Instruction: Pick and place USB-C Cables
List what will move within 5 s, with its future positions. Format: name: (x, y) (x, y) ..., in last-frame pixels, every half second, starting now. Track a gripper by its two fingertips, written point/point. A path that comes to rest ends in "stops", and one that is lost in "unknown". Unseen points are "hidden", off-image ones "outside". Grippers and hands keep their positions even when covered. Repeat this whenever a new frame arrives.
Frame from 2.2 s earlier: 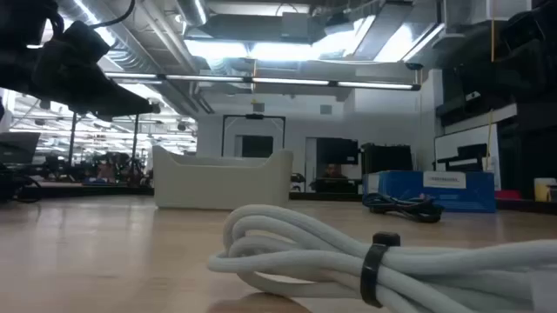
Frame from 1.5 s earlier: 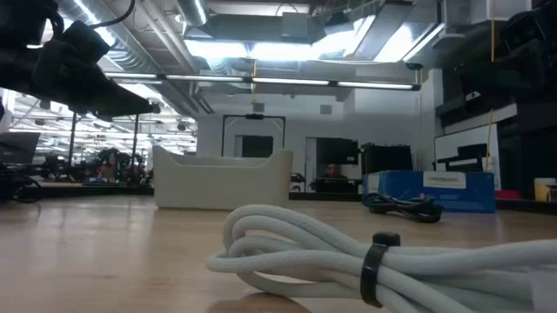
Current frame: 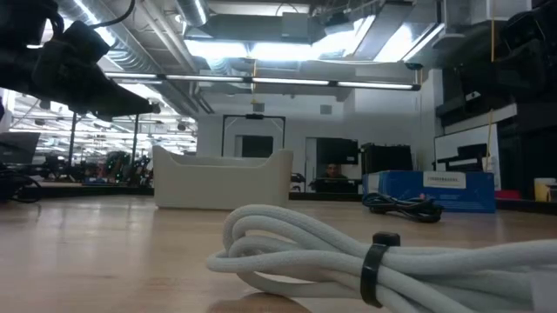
robot's left gripper: (151, 107)/(148, 104) (151, 107)/(148, 104) (150, 104)/(145, 101) (155, 87)/(153, 78) (141, 86)/(145, 81) (39, 143)/(44, 149) (16, 154)/(20, 163) outside outside outside outside
robot's right gripper: (459, 75)/(457, 75) (459, 75)/(457, 75) (458, 55)/(456, 56) (454, 45)/(453, 45) (454, 51)/(453, 51) (454, 62)/(453, 62) (454, 69)/(453, 70) (455, 76)/(454, 77) stops

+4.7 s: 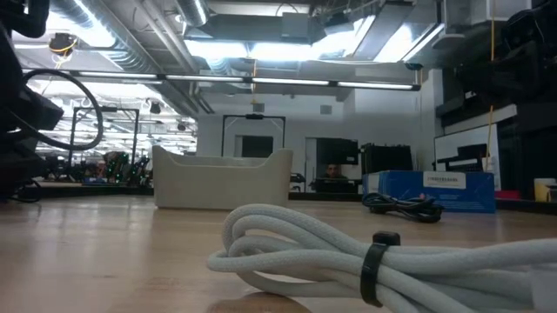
thin black cable bundle: (12, 186) (23, 174) (158, 91) (247, 114) hidden hidden hidden hidden hidden hidden hidden
robot's left gripper: outside outside (142, 96)/(143, 96) (228, 124)/(228, 124) (225, 130)/(227, 132) (218, 127)/(218, 129) (221, 122)/(221, 126) stops
robot's right gripper: (455, 76)/(454, 77) (455, 76)/(454, 77) (455, 76)/(453, 77) (455, 76)/(453, 77) (455, 75)/(454, 75) outside/(465, 1) (434, 44)/(433, 45) (406, 146)/(406, 146) (394, 184)/(401, 189) (388, 212)/(402, 218) (393, 218)/(401, 222)

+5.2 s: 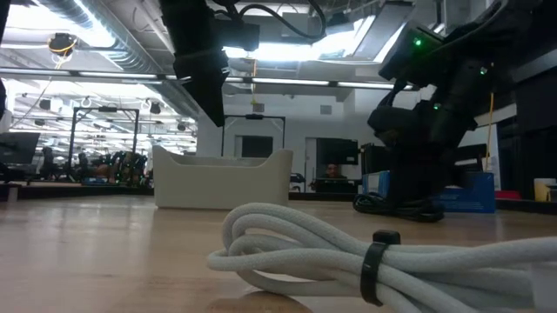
black cable bundle: (399, 208) (378, 190) (357, 172) (296, 97) (239, 120) hidden hidden hidden hidden hidden hidden
beige plastic bin: (223, 180) (223, 180) (223, 180) (205, 180) (205, 180) (205, 180) (205, 180) (205, 180) (208, 180) (218, 180) (220, 180)
robot's left gripper: (223, 122)/(223, 125) (223, 116)/(224, 120) (182, 61)/(182, 66) (127, 84)/(127, 90) (63, 127)/(67, 135) (71, 130)/(75, 139) (99, 127)/(99, 137) (123, 139)/(118, 142) (142, 173)/(136, 174) (159, 166)/(154, 168) (168, 162)/(164, 166)
robot's right gripper: (393, 218)/(399, 221) (387, 215)/(392, 218) (349, 167)/(349, 168) (295, 77)/(295, 77) (237, 110)/(237, 111) (243, 102)/(248, 109) (369, 65)/(369, 70) (439, 46)/(440, 50) (492, 79)/(496, 82) stops

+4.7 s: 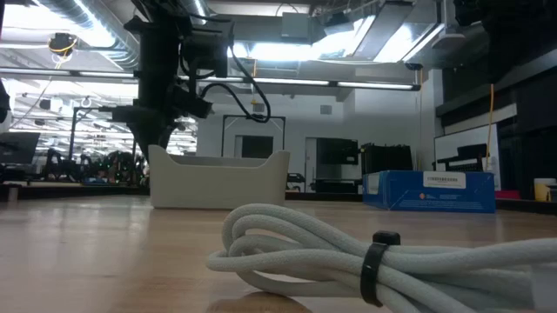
robot's left gripper: (160, 163)/(155, 166) (169, 161)/(165, 165) (169, 159)/(165, 163) (178, 157)/(176, 162) (175, 112)/(173, 118) (153, 47)/(151, 36) (109, 14)/outside outside (65, 83)/(39, 76) outside outside
robot's right gripper: (490, 78)/(493, 82) (489, 78)/(492, 81) (488, 78)/(492, 81) (488, 78)/(492, 81) (481, 76)/(485, 80) (484, 59)/(487, 69) outside/(544, 2) outside outside outside outside

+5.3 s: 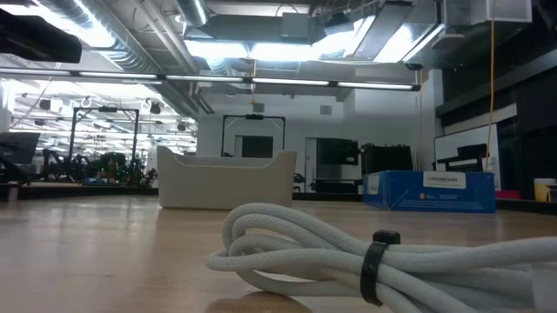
black braided cable bundle: hidden (2, 189) (29, 199) (60, 209) (69, 215) (66, 211) (106, 24) (183, 82) (214, 132) (214, 159) (214, 159)
robot's left gripper: outside outside outside (37, 186)/outside (6, 236)/outside outside (111, 47)/(110, 47) (223, 106)/(223, 106) (239, 137)/(236, 140) (179, 105)/(179, 107) (138, 66)/(134, 67)

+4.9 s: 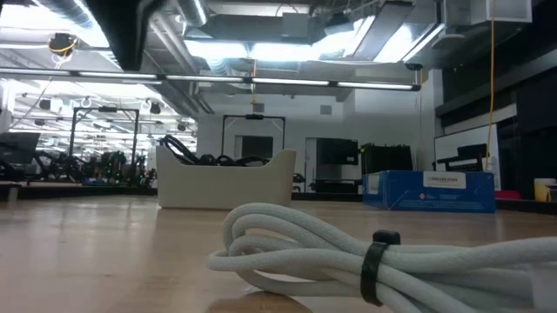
pale pink cable bundle: hidden hidden hidden (494, 101) (264, 78) (230, 137) (197, 162) stops
robot's left gripper: (136, 75)/(131, 76) (114, 45)/(112, 46) (116, 42)/(114, 43) (96, 22)/(90, 21) (87, 2)/outside outside outside outside stops
robot's right gripper: outside outside outside (458, 110)/(458, 110) (249, 68)/(249, 68) (239, 92)/(245, 99) (260, 77)/(269, 102) (348, 38)/(343, 77) (250, 77)/(264, 119) (304, 268)/(307, 270) (327, 298)/(328, 296)

